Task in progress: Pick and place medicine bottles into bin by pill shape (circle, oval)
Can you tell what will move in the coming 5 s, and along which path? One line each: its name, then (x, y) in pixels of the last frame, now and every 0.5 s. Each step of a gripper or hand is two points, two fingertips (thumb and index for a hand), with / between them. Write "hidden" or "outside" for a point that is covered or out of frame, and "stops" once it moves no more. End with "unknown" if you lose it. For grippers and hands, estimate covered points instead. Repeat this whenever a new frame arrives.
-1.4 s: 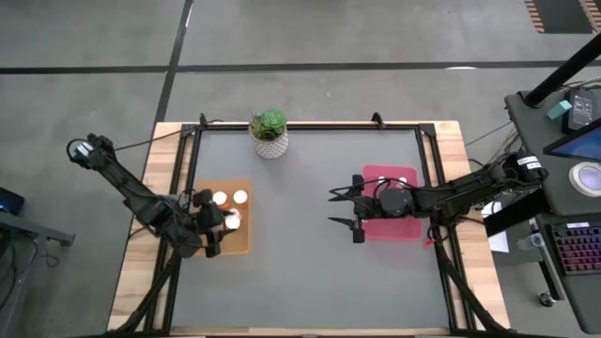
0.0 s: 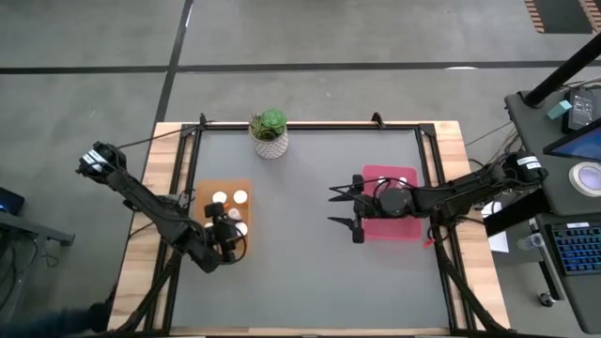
human hand: outside outside (204, 53)/(200, 65) (304, 24)/(298, 33) outside outside outside outside outside outside outside
robot's left gripper: (241, 224)/(244, 235) (240, 222)/(243, 235) (241, 223)/(244, 237) (249, 218)/(252, 233) (271, 208)/(270, 218) (261, 189)/(261, 190) (240, 191)/(240, 191) (234, 189)/(234, 189) (238, 192)/(238, 192) stops
robot's right gripper: (327, 216)/(327, 200) (327, 216)/(327, 200) (327, 216)/(327, 200) (327, 217)/(327, 200) (328, 212)/(328, 195) (348, 190)/(351, 173) (377, 188)/(380, 172) (387, 186)/(390, 170) (386, 188)/(388, 175) stops

